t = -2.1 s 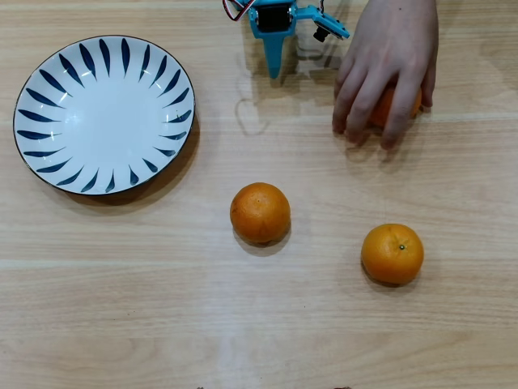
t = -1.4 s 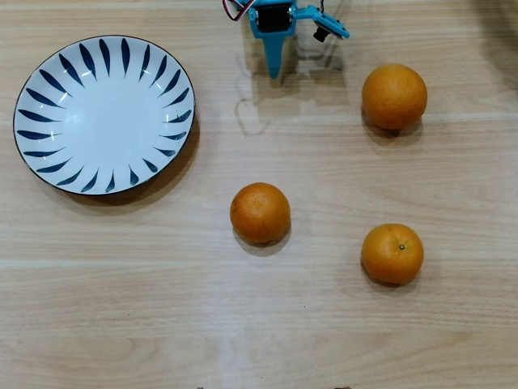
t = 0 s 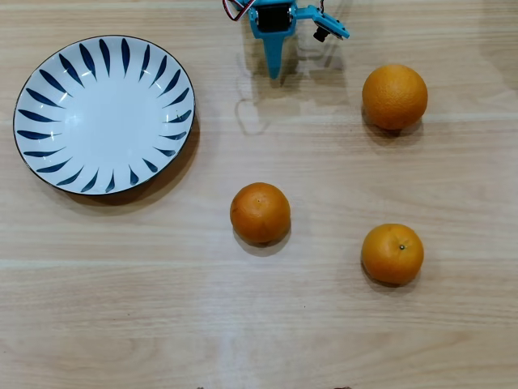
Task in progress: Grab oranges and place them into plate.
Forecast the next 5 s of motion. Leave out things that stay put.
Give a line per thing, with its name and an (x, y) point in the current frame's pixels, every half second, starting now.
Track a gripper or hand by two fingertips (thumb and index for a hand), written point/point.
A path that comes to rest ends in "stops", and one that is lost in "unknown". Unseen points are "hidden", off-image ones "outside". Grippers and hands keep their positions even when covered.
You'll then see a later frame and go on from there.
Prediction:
dark orange: (260, 212) (260, 212) (260, 212) (260, 212) (260, 212) (260, 212) (260, 212) (260, 212) (260, 212) (261, 210) (258, 199)
gripper: (273, 78)/(273, 78) (233, 74)/(233, 75) (262, 58)/(262, 58) (279, 11)/(279, 11) (288, 87)/(288, 87) (282, 127)/(276, 153) (284, 140)/(272, 198) (286, 165)/(250, 208) (284, 194)/(250, 226) (281, 203)/(254, 225) (280, 191)/(255, 212)

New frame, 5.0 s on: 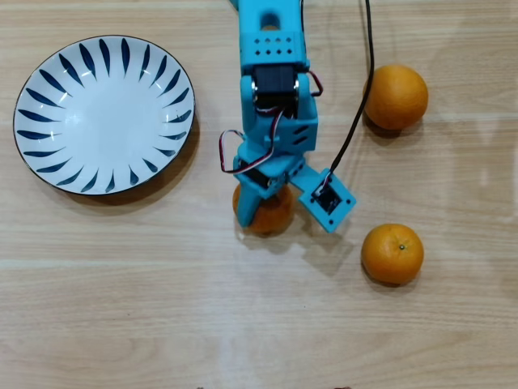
dark orange: (263, 204) (183, 130) (123, 86) (118, 98) (138, 102) (136, 101) stops
orange with green stem: (393, 254) (393, 254) (393, 254) (393, 254) (393, 254) (393, 254) (393, 254) (393, 254) (395, 256) (397, 255) (345, 222)
gripper: (280, 195)/(255, 216) (198, 104)/(161, 114) (140, 85)/(104, 87) (135, 88)/(78, 90) (229, 95)/(202, 105) (387, 160)/(369, 176) (426, 198)/(390, 225) (431, 224)/(387, 250) (421, 239)/(378, 262) (419, 253)/(386, 270) (379, 211)/(345, 227)

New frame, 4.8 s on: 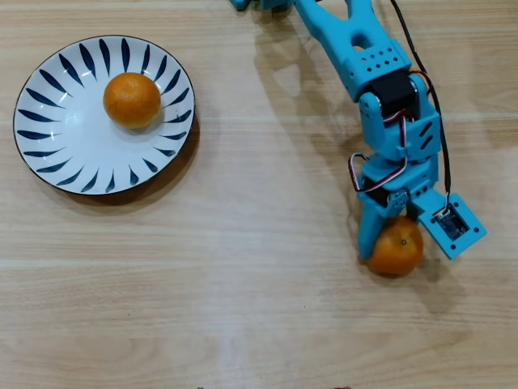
orange with green stem: (393, 245) (248, 177) (103, 108) (81, 125) (85, 130) stops
large orange: (395, 97) (395, 97) (395, 97) (395, 97) (395, 97) (395, 97) (395, 97) (395, 97) (389, 98) (380, 98) (366, 96)
human hand: outside outside (489, 4)/(455, 15) (508, 9)/(468, 26) outside outside outside outside outside outside outside
gripper: (408, 236)/(376, 252) (257, 159)/(214, 167) (112, 102)/(71, 97) (98, 109)/(36, 101) (184, 107)/(135, 111) (329, 57)/(305, 65) (400, 30)/(376, 39) (438, 52)/(389, 68) (432, 91)/(386, 103) (403, 95)/(358, 102) (401, 97)/(362, 103)

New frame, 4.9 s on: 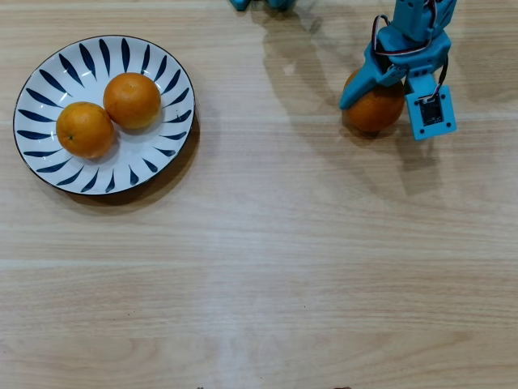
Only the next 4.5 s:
large orange: (374, 99) (334, 86) (203, 67) (100, 61) (80, 65) (82, 69) (73, 72) stops
human hand: outside outside outside (457, 2)/(432, 2) (452, 1)/(427, 6) (515, 24)/(469, 49) outside outside outside outside
gripper: (401, 97)/(362, 103) (379, 82)/(339, 89) (229, 79)/(183, 87) (115, 62)/(71, 59) (113, 64)/(60, 61) (129, 79)/(108, 79) (217, 96)/(217, 96) (281, 81)/(281, 81) (273, 80)/(273, 80) (275, 77)/(275, 77)

